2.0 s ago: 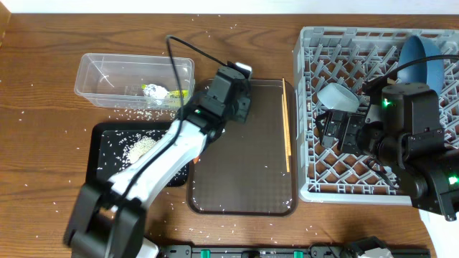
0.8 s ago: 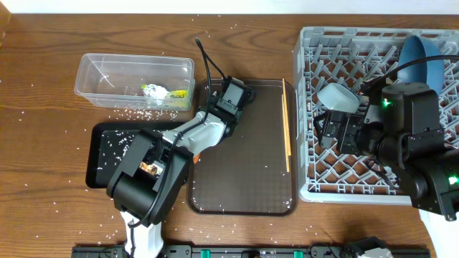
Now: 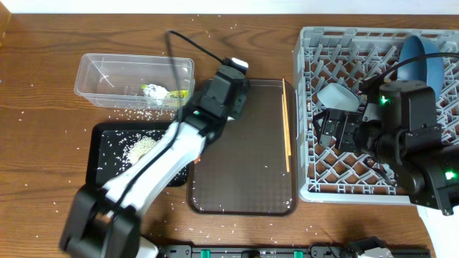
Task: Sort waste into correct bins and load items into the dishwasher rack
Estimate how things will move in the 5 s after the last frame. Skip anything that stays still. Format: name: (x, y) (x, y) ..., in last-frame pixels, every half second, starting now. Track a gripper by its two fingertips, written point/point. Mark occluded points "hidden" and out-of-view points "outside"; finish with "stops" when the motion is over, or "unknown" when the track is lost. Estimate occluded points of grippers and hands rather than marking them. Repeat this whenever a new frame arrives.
left gripper: (219, 109)/(228, 113) (162, 77)/(171, 79) (154, 76)/(172, 81) (170, 89)/(177, 108) (196, 115)/(196, 140) (201, 118)/(199, 143) (203, 118)/(199, 143) (203, 123)/(206, 143) (199, 136)/(218, 143) (200, 139)/(216, 145) (203, 139)/(214, 143)

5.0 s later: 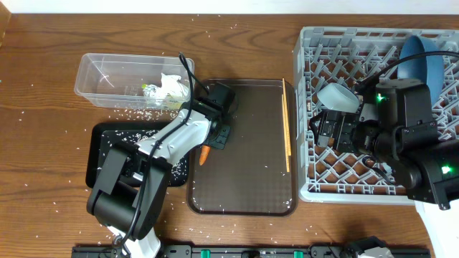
orange carrot: (208, 142) (202, 143) (165, 158) (164, 147) (160, 145) (156, 143) hidden hidden (156, 143) stops
wooden chopstick: (285, 133) (285, 133) (285, 133) (285, 133) (285, 133) (285, 133) (285, 133) (285, 133) (285, 133) (281, 133) (269, 133)
wooden chopstick: (287, 117) (287, 117) (287, 117) (287, 117) (287, 117) (287, 117) (287, 117) (287, 117) (287, 117) (283, 117) (274, 118)
left gripper: (203, 139)/(214, 143) (197, 139)/(209, 144) (159, 149)/(172, 150) (156, 147)/(170, 141) (154, 131)/(168, 136) (152, 115)/(166, 131) (180, 117)/(187, 136) (207, 118)/(207, 142) (191, 119)/(192, 145) (179, 122)/(181, 147) (179, 122)/(181, 147)
right gripper: (316, 142)/(320, 114) (316, 142)/(320, 114) (316, 142)/(320, 114) (316, 142)/(320, 114) (316, 141)/(320, 113) (316, 140)/(320, 112) (301, 137)/(303, 110) (286, 134)/(286, 108) (265, 133)/(270, 116) (260, 133)/(279, 127) (255, 131)/(277, 126)

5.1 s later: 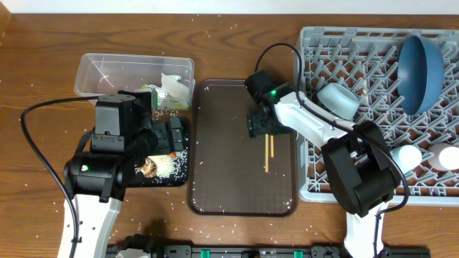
wooden chopstick: (267, 133) (257, 133) (261, 133) (256, 127) (285, 109) (324, 101) hidden hidden hidden hidden hidden
wooden chopstick: (272, 118) (273, 118) (285, 118) (285, 118) (285, 118) (285, 118) (285, 118) (285, 118) (286, 115) (293, 101) (300, 87)
right gripper: (254, 130)/(277, 125) (257, 128)/(275, 124) (252, 128)/(267, 125) (252, 124)/(258, 123) (281, 110)/(288, 109) (312, 104)/(321, 104) (292, 113)/(305, 111) (272, 121)/(289, 118) (272, 123)/(288, 119) (284, 107)/(296, 104) (296, 91)/(304, 89)

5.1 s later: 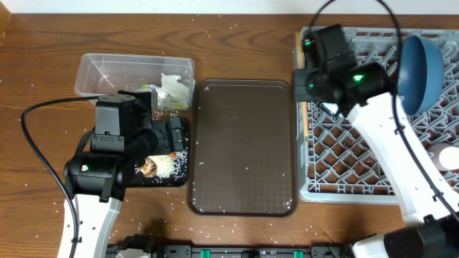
wooden chopstick: (302, 85) (313, 116) (313, 125) stops
right gripper: (298, 87)/(306, 86) (309, 105)/(316, 105) (298, 101)/(317, 100) (319, 127)/(332, 112) (343, 144)/(389, 144) (350, 160)/(402, 155) (338, 156)/(385, 152) (334, 152)/(380, 149) (329, 148)/(375, 146) stops

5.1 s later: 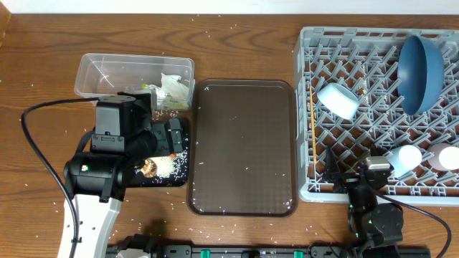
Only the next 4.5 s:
left gripper: (179, 123)/(181, 148) (130, 126)/(171, 138) (112, 140)/(168, 141) (130, 146)/(174, 149) (135, 144)/(176, 149) stops

